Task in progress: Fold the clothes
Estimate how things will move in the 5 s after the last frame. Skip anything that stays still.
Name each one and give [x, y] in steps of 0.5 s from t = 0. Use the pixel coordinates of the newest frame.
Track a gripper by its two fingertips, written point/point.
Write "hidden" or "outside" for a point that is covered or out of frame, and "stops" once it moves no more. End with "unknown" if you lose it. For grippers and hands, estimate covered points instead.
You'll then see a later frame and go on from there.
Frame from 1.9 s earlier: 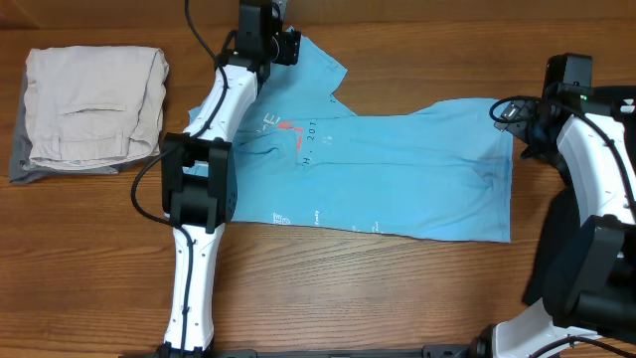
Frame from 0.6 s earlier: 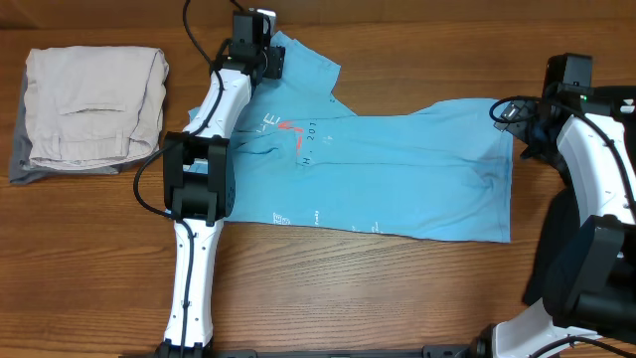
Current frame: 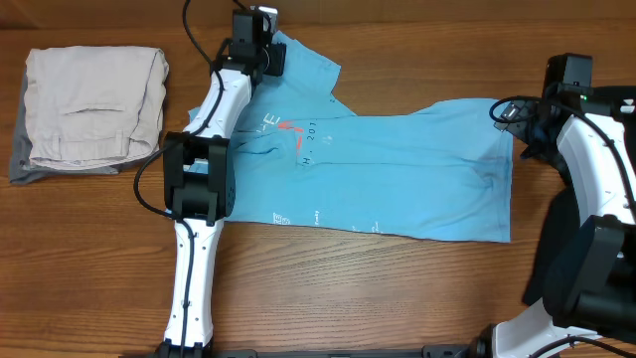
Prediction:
robot's left gripper: [255, 46]/[280, 51] [265, 48]/[274, 49] [270, 28]/[270, 28] [271, 38]/[272, 38] [271, 41]/[271, 41] [271, 46]/[271, 46] stops
robot's right gripper: [507, 125]/[550, 153] [507, 125]/[550, 153] [507, 125]/[550, 153] [508, 121]/[550, 149] [503, 99]/[529, 112] [492, 97]/[517, 106] [491, 97]/[515, 102] [490, 101]/[516, 106] [502, 103]/[521, 109] [502, 102]/[517, 107] [501, 109]/[516, 112]

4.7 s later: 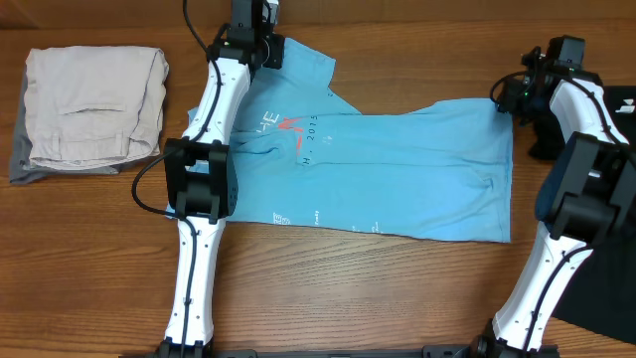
light blue T-shirt: [338, 156] [338, 156] [338, 156] [338, 156] [337, 157] [339, 159] [341, 162] [340, 170] [336, 179] [331, 181] [329, 182]
robot's left gripper: [270, 45]/[272, 46] [268, 45]/[271, 46] [267, 45]/[270, 46] [269, 46]/[269, 46] [263, 63]/[263, 63] [231, 53]/[231, 53] [225, 75]/[225, 75] [203, 95]/[203, 95] [201, 112]/[201, 112] [205, 147]/[205, 147] [205, 164]/[205, 164]
robot's right gripper: [497, 104]/[517, 109] [505, 109]/[516, 111] [495, 105]/[512, 107] [498, 106]/[499, 106] [497, 106]/[497, 106] [490, 120]/[490, 120] [496, 121]/[497, 121] [506, 131]/[506, 131] [505, 172]/[505, 172] [510, 197]/[510, 197] [503, 214]/[503, 214]

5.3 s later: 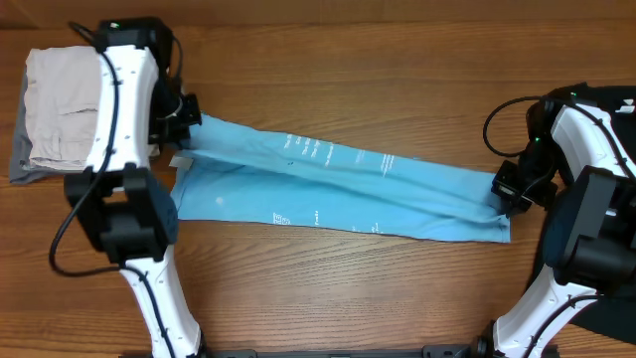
robot's left gripper: [189, 149]/[189, 149] [194, 182]/[194, 182] [169, 198]/[201, 190] [204, 143]/[210, 141] [239, 163]/[242, 162] [235, 170]/[239, 170] [237, 169]/[237, 169] [238, 134]/[238, 134] [242, 142]/[242, 142] [236, 170]/[241, 170] [214, 171]/[245, 167]
robot's right gripper: [503, 218]/[503, 218] [503, 218]/[503, 218] [495, 218]/[520, 230] [484, 173]/[485, 173] [477, 199]/[477, 199] [474, 194]/[474, 194] [473, 157]/[475, 158] [470, 99]/[473, 100] [393, 132]/[396, 133] [389, 142]/[392, 142] [342, 148]/[345, 148]

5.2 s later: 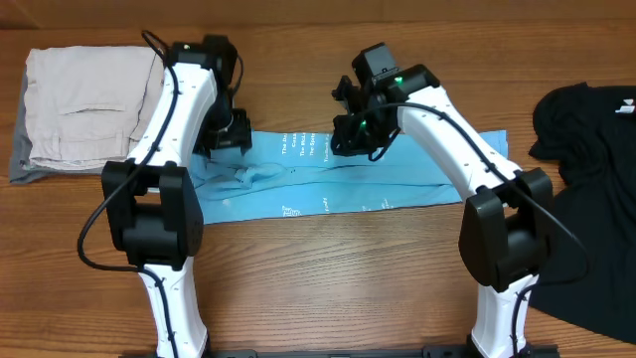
robot's left gripper: [210, 153]/[242, 149] [131, 123]/[172, 101] [180, 168]/[212, 158] [205, 182]/[226, 180] [206, 177]/[220, 176] [207, 171]/[219, 170] [213, 172]/[215, 172] [209, 162]/[209, 162] [196, 164]/[197, 164] [174, 168]/[204, 161] [201, 135]/[228, 128]
robot's right gripper: [331, 153]/[337, 152] [283, 162]/[294, 155] [273, 175]/[285, 167] [304, 155]/[317, 150] [301, 158]/[315, 153] [302, 159]/[315, 153] [302, 159]/[315, 153] [301, 159]/[316, 153] [301, 159]/[316, 153] [302, 160]/[316, 155] [291, 171]/[305, 165]

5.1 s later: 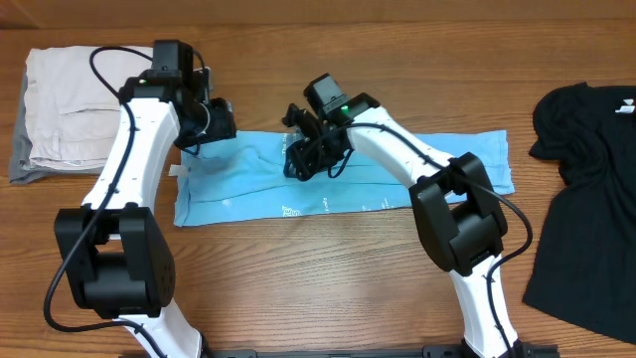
robot's left gripper: [210, 135]/[237, 129] [230, 155]/[249, 150] [236, 156]/[248, 153] [232, 161]/[245, 157] [232, 160]/[242, 156] [229, 160]/[241, 156] [229, 158]/[241, 154] [225, 127]/[241, 122] [255, 153]/[272, 150] [255, 159]/[273, 156] [255, 159]/[274, 156]
robot's right gripper: [286, 176]/[299, 169] [287, 177]/[300, 170] [291, 167]/[304, 162] [292, 167]/[303, 162] [298, 173]/[298, 173] [300, 185]/[301, 185] [299, 195]/[304, 193] [318, 163]/[324, 162] [324, 162]/[327, 162] [331, 176]/[333, 176] [341, 197]/[345, 198]

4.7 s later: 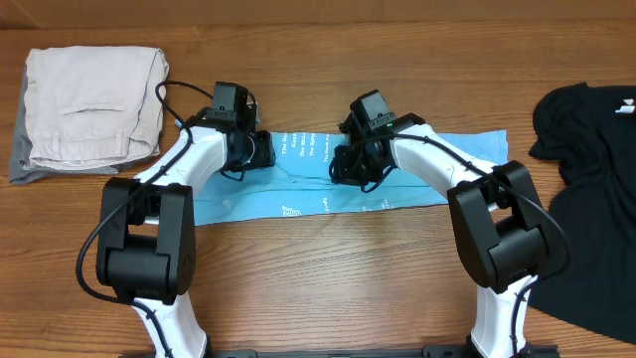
robot's left gripper: [255, 159]/[273, 156] [255, 160]/[274, 156] [255, 159]/[275, 156] [255, 160]/[276, 156] [255, 160]/[276, 156] [254, 160]/[276, 156] [255, 160]/[271, 158] [261, 142]/[281, 139] [275, 158]/[295, 157] stops
robot's right gripper: [333, 181]/[335, 181] [340, 199]/[343, 199] [322, 161]/[322, 161] [308, 183]/[308, 183] [313, 204]/[313, 204] [308, 217]/[312, 217] [336, 171]/[338, 171] [342, 168]/[344, 168] [346, 185]/[348, 186] [354, 204]/[357, 204] [354, 196]/[356, 196]

